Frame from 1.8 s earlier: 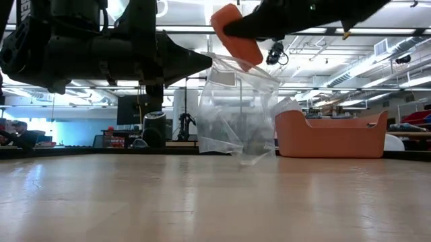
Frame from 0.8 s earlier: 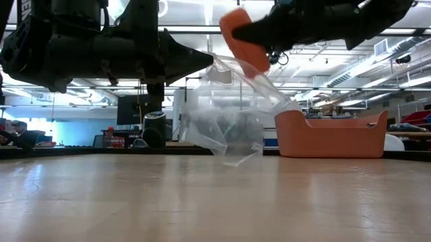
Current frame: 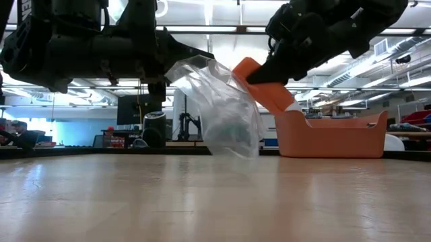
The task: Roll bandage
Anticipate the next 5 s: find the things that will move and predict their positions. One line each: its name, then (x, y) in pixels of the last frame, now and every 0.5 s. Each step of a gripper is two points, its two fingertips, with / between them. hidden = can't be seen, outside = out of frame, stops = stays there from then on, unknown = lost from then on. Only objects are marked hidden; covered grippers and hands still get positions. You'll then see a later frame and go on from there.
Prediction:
orange rolled bandage: (265, 87) (272, 85) (279, 83) (284, 81) (280, 78) (279, 70) (284, 54) (289, 31) (314, 74) (317, 79) (316, 89)
clear plastic zipper bag: (220, 104) (222, 105) (224, 107) (230, 108) (249, 111) (264, 113) (271, 112) (275, 114) (286, 122) (273, 118) (255, 116)
robot's left gripper: (213, 59)/(213, 59) (215, 58)/(215, 58) (218, 62)/(218, 62) (218, 61)/(218, 61) (218, 61)/(218, 61) (219, 66)/(219, 66) (219, 66)/(219, 66) (219, 71)/(219, 71) (234, 73)/(234, 73) (237, 70)/(237, 70) (244, 63)/(244, 63)
robot's right gripper: (247, 80)/(245, 83) (251, 85)/(249, 88) (261, 68)/(256, 73) (264, 83)/(261, 86) (260, 87)/(258, 89) (261, 68)/(258, 71) (266, 56)/(263, 59) (272, 33)/(269, 37) (298, 80)/(293, 84) (302, 86)/(297, 90) (301, 95)/(295, 102)

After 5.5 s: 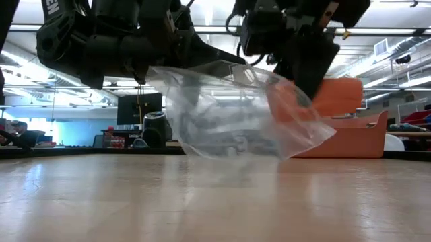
orange rolled bandage: (315, 99) (307, 76) (303, 62) (292, 60) (283, 68) (260, 93) (263, 81) (262, 81) (260, 72) (256, 57) (247, 72)
clear plastic zipper bag: (237, 113) (235, 106) (232, 95) (233, 91) (234, 94) (227, 108) (237, 102) (236, 100) (236, 89) (243, 73) (252, 69)
robot's left gripper: (244, 64)/(244, 64) (244, 59)/(244, 59) (245, 35)/(245, 35) (240, 34)/(240, 34) (240, 37)/(240, 37) (224, 47)/(224, 47) (224, 34)/(224, 34) (222, 31)/(222, 31) (222, 28)/(222, 28) (219, 9)/(219, 9) (211, 24)/(211, 24)
robot's right gripper: (302, 105)/(296, 113) (288, 85)/(282, 98) (285, 57)/(278, 77) (285, 48)/(275, 82) (268, 19)/(257, 51) outside/(270, 9) (297, 29)/(284, 51) (316, 74)/(306, 91) (302, 82)/(289, 105) (278, 80)/(275, 86) (291, 29)/(291, 29)

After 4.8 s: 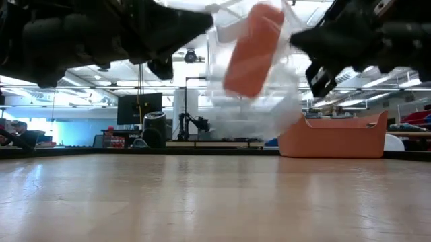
orange rolled bandage: (254, 51) (242, 93) (254, 112) (288, 118) (282, 138) (299, 140) (316, 141) (316, 142) (317, 142) (317, 143) (299, 137)
clear plastic zipper bag: (253, 69) (247, 78) (248, 93) (277, 90) (281, 103) (304, 105) (327, 107) (328, 107) (330, 108) (332, 108) (315, 102)
robot's left gripper: (211, 18)/(211, 18) (213, 20)/(213, 20) (214, 28)/(214, 28) (216, 37)/(216, 37) (234, 59)/(234, 59) (269, 67)/(269, 67) (283, 57)/(283, 57) (285, 57)/(285, 57) (285, 57)/(285, 57) (285, 55)/(285, 55) (283, 38)/(283, 38)
robot's right gripper: (290, 42)/(289, 43) (284, 55)/(284, 55) (312, 88)/(310, 91) outside/(277, 16) (256, 16)/(255, 19) (271, 31)/(266, 43) (292, 47)/(289, 51) (295, 47)/(291, 52) (292, 50)/(291, 51) (311, 58)/(310, 59) (334, 62)/(332, 63)

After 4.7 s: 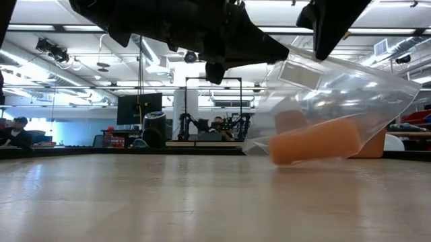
orange rolled bandage: (315, 142) (288, 133) (294, 133) (300, 132) (297, 121) (295, 113) (297, 111) (298, 110) (297, 90) (295, 71) (294, 60)
clear plastic zipper bag: (329, 108) (306, 98) (310, 97) (313, 94) (309, 85) (307, 80) (308, 78) (309, 77) (307, 65) (306, 53) (308, 56)
robot's left gripper: (286, 52)/(286, 52) (281, 32)/(281, 32) (280, 30)/(280, 30) (281, 29)/(281, 29) (276, 13)/(276, 13) (274, 16)/(274, 16) (275, 9)/(275, 9) (275, 5)/(275, 5) (243, 39)/(245, 38) (202, 24)/(210, 27) (223, 47)/(227, 47)
robot's right gripper: (322, 60)/(321, 62) (340, 63)/(338, 64) (356, 64)/(353, 65) (371, 63)/(368, 64) (394, 61)/(391, 63) (408, 32)/(392, 42) (321, 20)/(313, 27) (313, 29)/(310, 32) (309, 24)/(309, 24) (296, 14)/(296, 14) (308, 31)/(308, 31)

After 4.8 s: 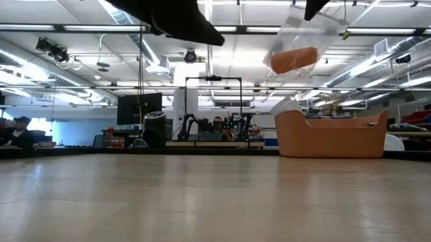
clear plastic zipper bag: (304, 46) (314, 72) (323, 99) (328, 121) (318, 125) (312, 128) (312, 128) (312, 128) (308, 128) (286, 128) (276, 129)
orange plastic basket: (331, 135) (331, 135) (331, 135) (331, 135) (331, 135) (331, 135) (331, 135) (331, 135) (326, 135) (303, 134) (289, 134)
robot's left gripper: (216, 40)/(222, 41) (218, 59)/(219, 59) (226, 60)/(226, 60) (221, 64)/(221, 63) (217, 73)/(217, 73) (209, 79)/(209, 78) stops
robot's right gripper: (307, 20)/(307, 20) (311, 47)/(311, 47) (328, 79)/(329, 79) (324, 107)/(324, 107) (306, 115)/(307, 115) (299, 98)/(307, 100) (297, 70)/(304, 72) (295, 103)/(297, 100) (292, 119)/(294, 118) (267, 107)/(267, 107) (245, 87)/(245, 87)

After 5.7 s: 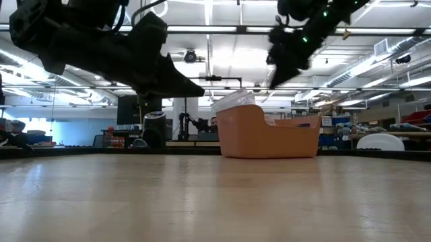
clear plastic zipper bag: (263, 130) (258, 131) (254, 131) (249, 132) stops
orange plastic basket: (268, 134) (264, 135) (261, 135) (258, 135) (265, 136) stops
robot's left gripper: (204, 92)/(204, 92) (209, 95)/(210, 95) (223, 117)/(223, 117) (239, 125)/(240, 125) (226, 129)/(226, 129) (213, 94)/(213, 94) (142, 74)/(142, 74) (126, 57)/(126, 57) (119, 58)/(119, 58) (114, 41)/(113, 41) (114, 58)/(114, 58)
robot's right gripper: (264, 86)/(268, 86) (321, 123)/(321, 123) (303, 129)/(303, 129) (290, 93)/(290, 93) (292, 76)/(292, 76) (282, 49)/(282, 49) (316, 44)/(316, 44) (346, 43)/(346, 43) (350, 46)/(350, 46) (347, 60)/(347, 60) (340, 63)/(340, 63)

